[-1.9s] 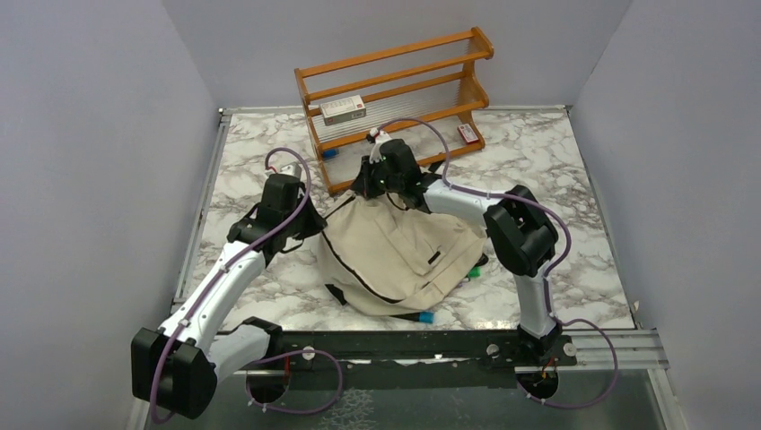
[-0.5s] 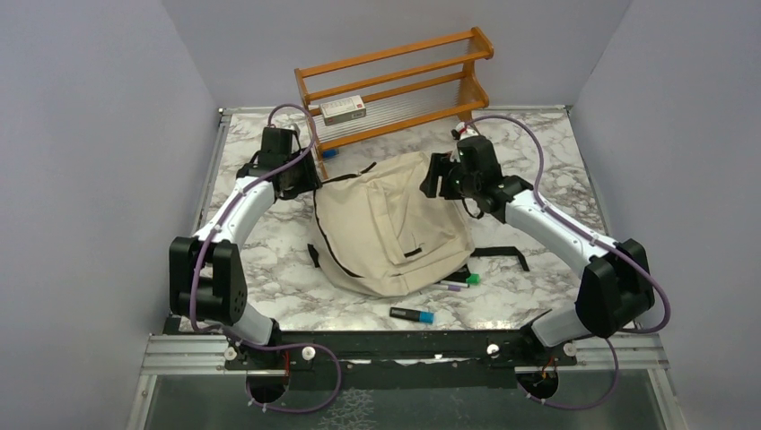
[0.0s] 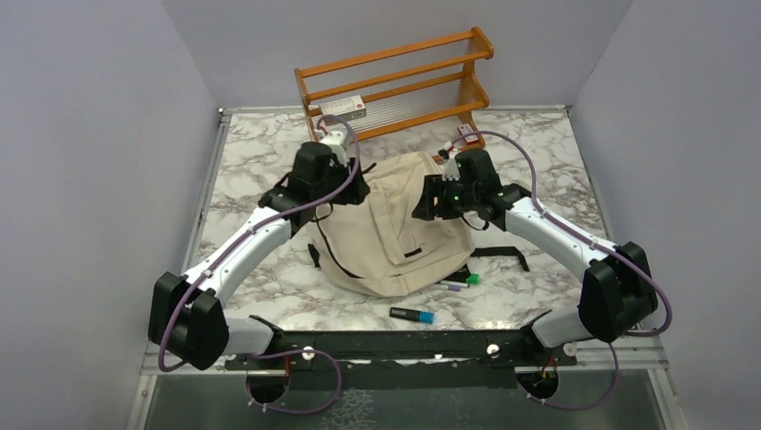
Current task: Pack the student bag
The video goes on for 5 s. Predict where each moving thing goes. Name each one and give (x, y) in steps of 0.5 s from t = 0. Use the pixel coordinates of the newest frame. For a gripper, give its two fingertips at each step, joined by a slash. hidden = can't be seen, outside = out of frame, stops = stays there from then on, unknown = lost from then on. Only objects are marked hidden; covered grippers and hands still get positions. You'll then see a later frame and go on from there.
robot's left gripper: (350, 186)/(367, 188) (400, 212)/(412, 225) (411, 240)/(421, 257) (411, 241)/(422, 259) (411, 248)/(414, 256) (411, 244)/(411, 244) (393, 220)/(393, 220) (397, 210)/(397, 210) (403, 207)/(403, 207) (403, 209)/(403, 209) (396, 201)/(396, 201)
robot's right gripper: (414, 213)/(430, 212) (431, 215)/(448, 217) (432, 220)/(446, 224) (431, 222)/(444, 226) (430, 223)/(443, 227) (431, 224)/(443, 227) (431, 221)/(444, 223) (419, 229)/(430, 226) (390, 237)/(403, 232) (392, 230)/(393, 229) (395, 235)/(395, 235)

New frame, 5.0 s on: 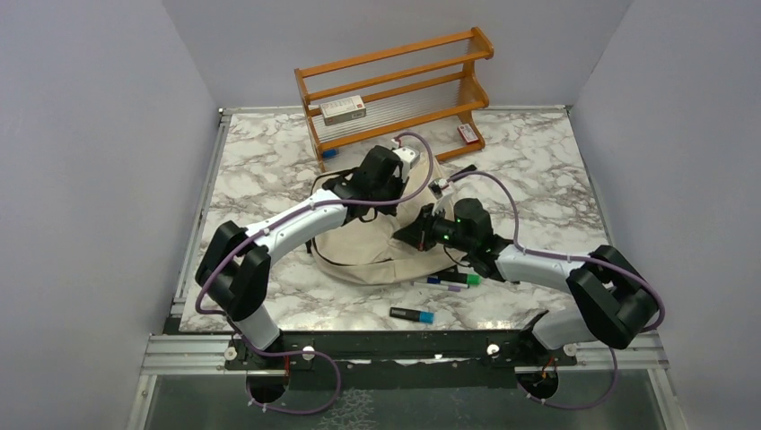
robot's left gripper: (396, 201)/(396, 201) (382, 150)/(382, 150) (401, 175)/(410, 181) (414, 218)/(424, 226) (408, 221)/(418, 228) (410, 231)/(418, 237) (414, 237)/(414, 237) (410, 229)/(410, 229) (409, 228)/(409, 228) (404, 226)/(404, 226) (384, 207)/(384, 207)
robot's right gripper: (395, 235)/(395, 235) (401, 247)/(401, 247) (408, 255)/(408, 255) (408, 256)/(408, 256) (408, 256)/(408, 256) (407, 257)/(407, 257) (407, 257)/(407, 257) (405, 254)/(408, 251) (400, 247)/(404, 244) stops

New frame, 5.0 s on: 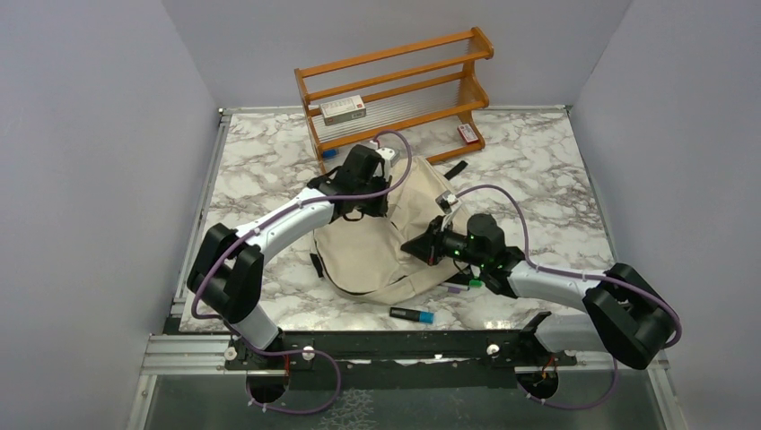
beige backpack: (390, 234) (390, 232) (390, 232) (390, 232) (391, 231) (393, 229) (395, 227) (396, 226) (396, 226) (396, 226) (391, 216)
robot's left gripper: (384, 207)/(384, 207) (368, 183)/(368, 183) (367, 177)/(367, 177) (326, 154)/(343, 154) (308, 236)/(333, 227) (334, 237)/(336, 236) (337, 205)/(337, 205) (340, 206)/(340, 206) (341, 207)/(341, 207) (341, 210)/(341, 210) (352, 187)/(352, 187)
robot's right gripper: (402, 246)/(402, 246) (404, 248)/(404, 248) (403, 252)/(403, 251) (401, 230)/(409, 222) (405, 213)/(423, 206) (404, 203)/(425, 194) (401, 204)/(423, 196) (389, 209)/(411, 198) (382, 216)/(402, 203) (395, 210)/(396, 209) (404, 191)/(404, 191)

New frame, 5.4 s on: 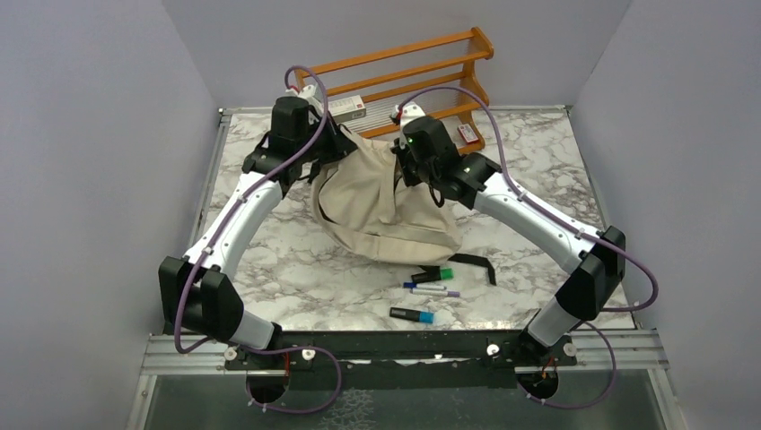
beige backpack: (385, 203) (382, 176) (411, 180) (433, 186) (446, 197) (459, 208) stops
black highlighter with green cap: (432, 276) (402, 274) stops
white pen with blue cap: (424, 286) (404, 291) stops
robot's left gripper: (355, 145)/(355, 145) (348, 115)/(348, 115) (348, 128)/(348, 128) (412, 147)/(412, 147) (416, 184)/(416, 184) (390, 194)/(397, 193) (401, 155)/(408, 155) (456, 182)/(456, 182) (462, 194)/(462, 194) (450, 179)/(456, 182) (362, 185)/(375, 188)
robot's right gripper: (402, 165)/(402, 165) (400, 127)/(400, 127) (415, 121)/(415, 121) (474, 117)/(474, 117) (479, 158)/(479, 158) (475, 170)/(475, 170) stops

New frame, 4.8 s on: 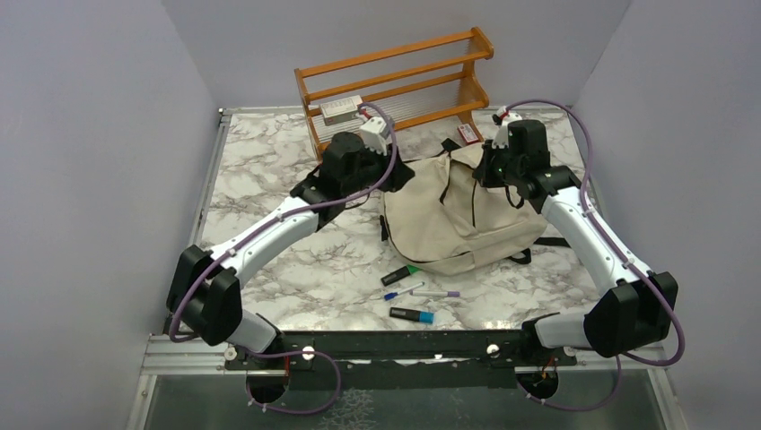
white marker with yellow cap: hidden (354, 191) (354, 191) (354, 191) (354, 191) (353, 191) (351, 190) (384, 170) (429, 193) (453, 198) (461, 191)
robot's left gripper: (404, 168)/(413, 171) (351, 186)/(368, 190) (353, 186)/(370, 192) (354, 183)/(371, 190) (352, 184)/(368, 192) (351, 190)/(361, 194) (349, 201)/(350, 201) (372, 170)/(373, 170) (433, 207)/(435, 207) (455, 199)/(456, 199) (473, 186)/(474, 186)

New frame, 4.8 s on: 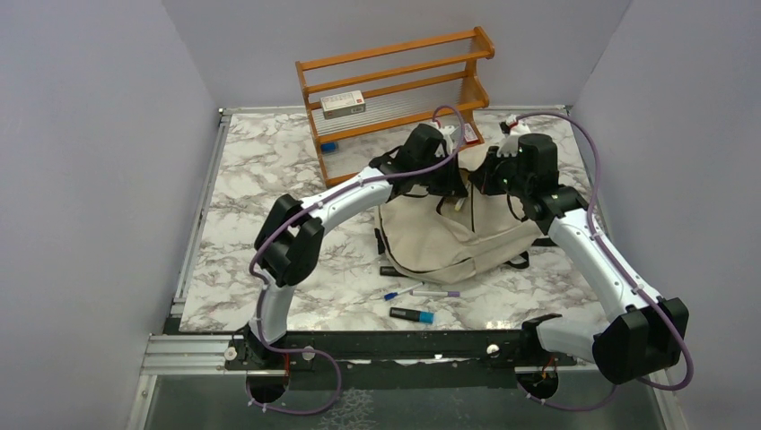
beige backpack: (457, 219) (452, 221) (449, 222) (449, 216) (454, 197) (450, 200) stops
white marker with yellow cap: (464, 191) (457, 191) (451, 192) (451, 189) (454, 172) (456, 177) (457, 181) stops
robot's left gripper: (465, 193)/(466, 194) (465, 185)/(477, 186) (450, 171)/(461, 174) (425, 190)/(435, 194) (394, 231)/(404, 239) (395, 255)/(401, 274) (405, 254)/(402, 275) (408, 262)/(405, 277) (400, 265)/(398, 281) stops
robot's right gripper: (470, 176)/(470, 176) (470, 172)/(470, 172) (466, 170)/(466, 170) (467, 166)/(467, 166) (473, 142)/(473, 142) (476, 150)/(476, 150) (476, 157)/(476, 157) (476, 160)/(476, 160) stops

